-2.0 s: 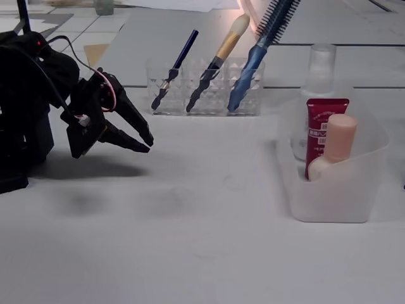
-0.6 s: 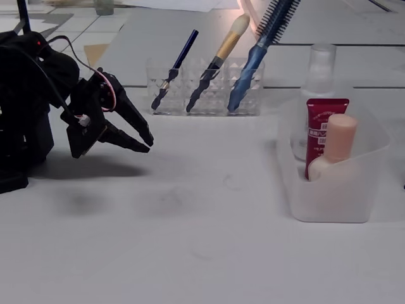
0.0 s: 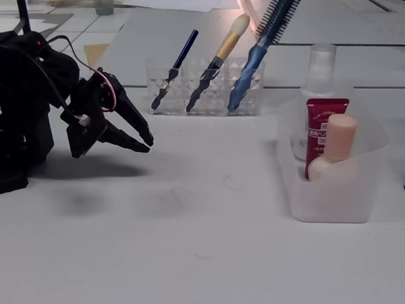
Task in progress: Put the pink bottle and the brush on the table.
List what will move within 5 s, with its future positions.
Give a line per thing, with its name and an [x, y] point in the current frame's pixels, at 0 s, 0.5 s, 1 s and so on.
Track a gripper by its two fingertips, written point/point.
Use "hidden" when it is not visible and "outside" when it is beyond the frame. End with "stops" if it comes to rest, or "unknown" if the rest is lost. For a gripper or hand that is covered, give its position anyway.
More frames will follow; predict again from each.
black robot gripper: [149, 151]/[152, 145] [149, 151]/[152, 145] [149, 151]/[152, 145] [149, 151]/[152, 145] [149, 151]/[152, 145] [147, 146]/[151, 140] [147, 138]/[151, 131] [151, 121]/[155, 115] [160, 108]/[164, 102] [193, 110]/[195, 104] [225, 113]/[226, 106]

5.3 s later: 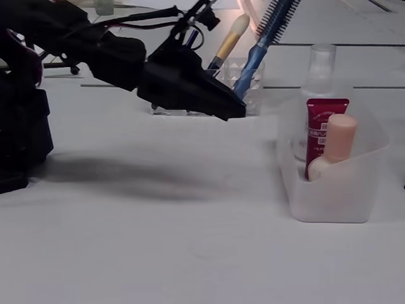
pink bottle: [335, 165] [335, 165] [335, 165] [335, 165] [335, 165] [335, 165] [335, 165] [335, 165] [334, 164] [328, 146] [318, 117]
black robot gripper: [244, 114]/[245, 108] [270, 123]/[270, 110] [295, 132]/[294, 112] [321, 141]/[319, 115] [352, 138]/[342, 109] [363, 146]/[350, 116] [369, 150]/[358, 125] [369, 150]/[365, 135] [367, 151]/[363, 139] [360, 133]/[357, 123] [349, 104]/[348, 93]

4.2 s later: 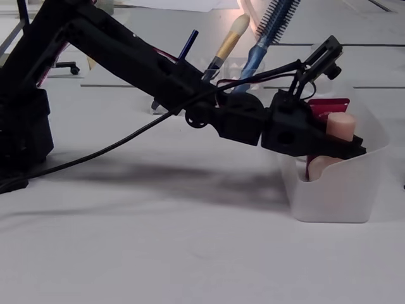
pink bottle: [334, 163] [324, 134] [314, 105] [295, 81] [243, 75] [189, 103] [144, 136] [100, 168] [62, 198] [48, 218] [33, 237]
black robot gripper: [366, 151]/[362, 141] [356, 122]/[353, 111] [345, 92]/[344, 81] [326, 67]/[326, 56] [271, 61]/[273, 51] [212, 91]/[222, 82] [159, 127]/[177, 118] [106, 162]/[131, 155] [60, 196]/[91, 189] [40, 224]/[74, 214] [20, 253]/[56, 239]

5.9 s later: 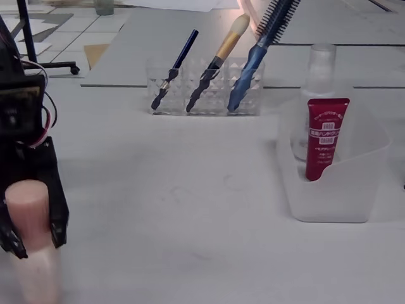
pink bottle: [34, 246] [35, 251] stops
black robot gripper: [24, 257]/[61, 245] [24, 264]/[60, 252] [23, 271]/[61, 258] [23, 271]/[72, 255] [22, 272]/[84, 251] [22, 271]/[105, 231] [21, 270]/[127, 210] [13, 236]/[124, 177] [9, 192]/[125, 140] [35, 122]/[141, 94] [124, 106]/[168, 75]

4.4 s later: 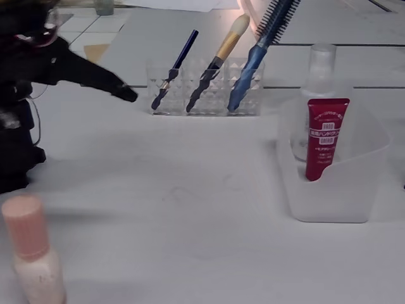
black robot gripper: [15, 125]/[135, 98] [116, 110]/[165, 78] [155, 92]/[182, 66] [194, 74]/[200, 54] [233, 56]/[218, 42] [236, 53]/[221, 38] [240, 51]/[224, 33] [243, 52]/[227, 32] [243, 60]/[228, 40] [241, 57]/[229, 41] [239, 55]/[229, 43]

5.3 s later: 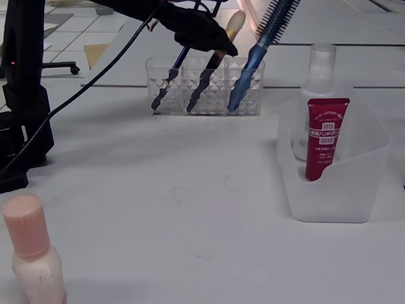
makeup brush with beige bristles: [216, 60] [213, 38] [210, 16] [201, 7] [190, 6] [171, 30] [143, 75] [119, 124] [95, 172] [83, 206] [85, 213]
black robot gripper: [237, 54]/[230, 44] [234, 31]/[227, 23] [232, 8]/[225, 1] outside outside [200, 40]/[201, 33] [170, 95]/[176, 85] [147, 144]/[154, 134] [124, 194]/[132, 183] [112, 228]/[120, 217] [114, 236]/[122, 224]

